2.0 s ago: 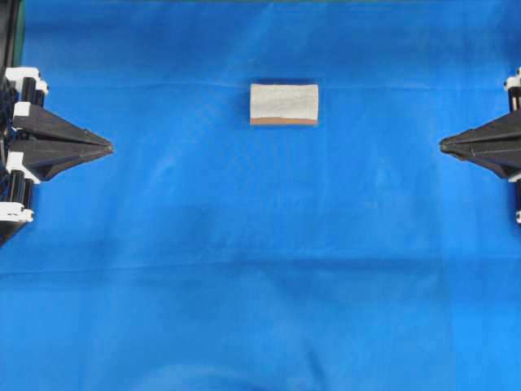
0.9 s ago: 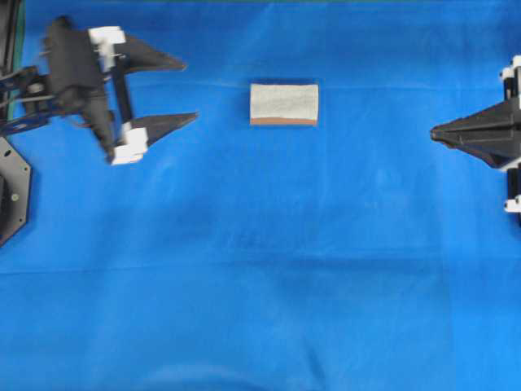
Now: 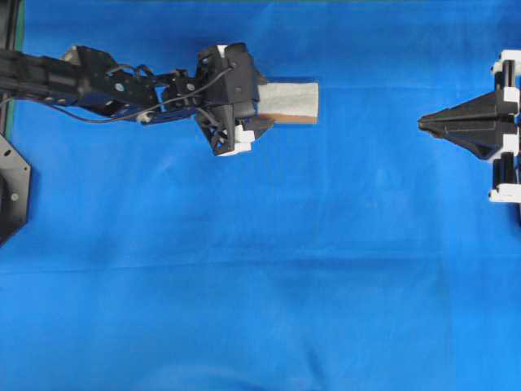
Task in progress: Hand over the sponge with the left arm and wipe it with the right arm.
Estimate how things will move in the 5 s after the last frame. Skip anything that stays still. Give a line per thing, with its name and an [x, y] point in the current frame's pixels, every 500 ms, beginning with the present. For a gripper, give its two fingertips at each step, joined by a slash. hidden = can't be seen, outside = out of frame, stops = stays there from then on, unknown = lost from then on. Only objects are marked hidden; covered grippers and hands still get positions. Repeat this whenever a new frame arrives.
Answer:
grey and orange sponge: [284, 104] [284, 104] [285, 104] [283, 108] [284, 146] [283, 158] [283, 163] [282, 163] [279, 165] [278, 165] [279, 160]
robot's left gripper: [268, 78]/[276, 129] [269, 77]/[277, 126] [272, 94]/[274, 112] [271, 94]/[274, 110] [268, 147]/[268, 165] [267, 151]/[267, 169] [267, 151]/[267, 169] [266, 152]/[266, 170] [267, 158]/[266, 175] [268, 159]/[267, 175] [244, 136]/[241, 198]
robot's right gripper: [425, 134]/[426, 116] [422, 136]/[422, 118] [422, 136]/[422, 118] [420, 137]/[421, 119] [414, 139]/[415, 122] [388, 139]/[389, 122] [320, 176]/[322, 114] [287, 189]/[290, 132] [287, 184]/[288, 143] [288, 178]/[289, 150] [299, 175]/[299, 147]

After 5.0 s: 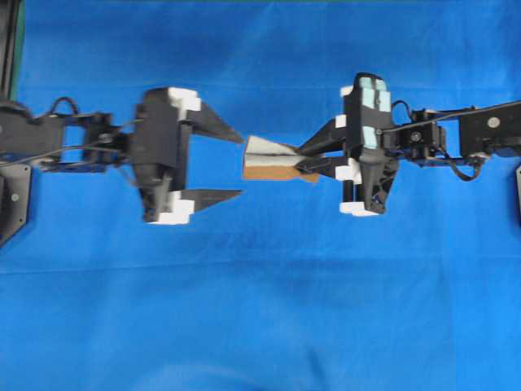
grey and orange sponge: [279, 160] [284, 159] [284, 169] [285, 179] [290, 127] [288, 119] [282, 178] [280, 214] [289, 144] [290, 142] [285, 190]
robot's left gripper: [243, 136]/[240, 198] [201, 133]/[198, 197] stops
robot's right gripper: [299, 175]/[299, 147] [304, 174]/[304, 146] [302, 193]/[302, 169] [301, 195]/[301, 171] [304, 131]/[309, 108] [304, 117]/[309, 94] [298, 210]/[297, 186] [298, 225]/[297, 201] [304, 133]/[309, 110] [300, 157]/[302, 134] [302, 261]/[299, 237]

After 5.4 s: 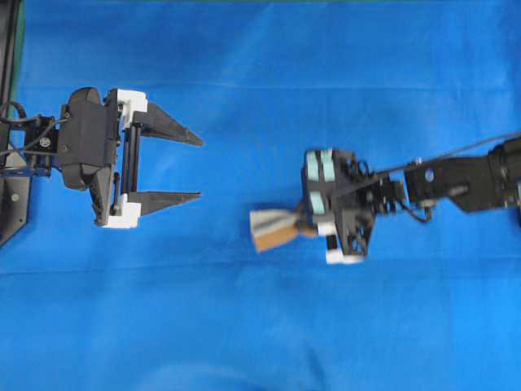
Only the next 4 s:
grey and orange sponge: [282, 227] [287, 149] [286, 151] stops
robot's left gripper: [201, 137]/[197, 200] [201, 137]/[197, 200] [201, 138]/[197, 201] [201, 138]/[197, 201] [201, 137]/[197, 201] [201, 138]/[197, 201] [191, 131]/[187, 197] [109, 112]/[103, 183] [63, 125]/[57, 191]
robot's right gripper: [300, 230]/[298, 206] [302, 155]/[305, 132] [302, 168]/[303, 145] [299, 186]/[302, 137] [304, 172]/[307, 118] [323, 160]/[327, 100] [335, 156]/[340, 95] [435, 142]/[443, 75] [476, 166]/[479, 110]

